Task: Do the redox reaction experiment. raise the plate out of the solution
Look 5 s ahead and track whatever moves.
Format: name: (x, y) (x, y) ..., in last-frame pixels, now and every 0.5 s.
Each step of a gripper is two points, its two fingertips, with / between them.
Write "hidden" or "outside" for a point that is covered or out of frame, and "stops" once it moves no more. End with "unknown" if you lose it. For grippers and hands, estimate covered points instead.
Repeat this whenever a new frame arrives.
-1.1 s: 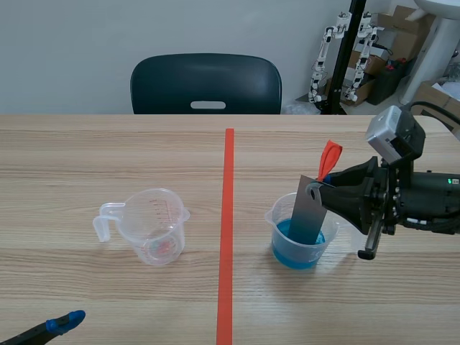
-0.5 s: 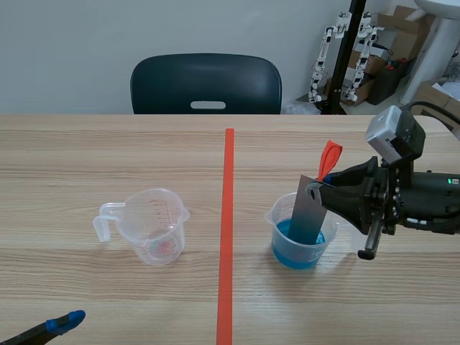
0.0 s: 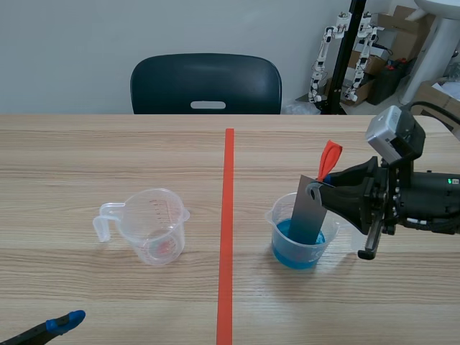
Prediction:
gray metal plate with orange loop: (308, 211) (308, 211) (307, 210) (306, 208) (318, 183) (319, 162) (324, 158) (337, 131) (350, 105) (354, 92) (355, 90)
robot's left gripper: (79, 325)/outside (79, 325)/outside (79, 325)/outside (64, 323)/outside outside outside outside (98, 124)/(98, 124) (179, 128)/(179, 128) (236, 149)/(236, 149) (268, 167)/(268, 167)
robot's right gripper: (315, 186)/(315, 185) (315, 186)/(315, 185) (315, 186)/(315, 185) (316, 183)/(317, 183) (330, 151)/(330, 150) (335, 127)/(335, 127) (341, 118)/(341, 118) (351, 96)/(351, 95) (375, 48)/(375, 47) (371, 35)/(371, 35) (373, 33)/(373, 33)

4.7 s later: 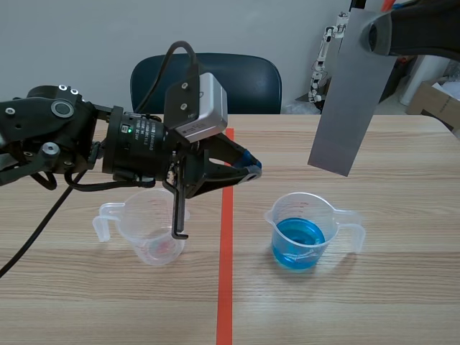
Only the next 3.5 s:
robot's left gripper: (255, 166)/(255, 166) (271, 167)/(271, 167) (260, 181)/(260, 181) stops

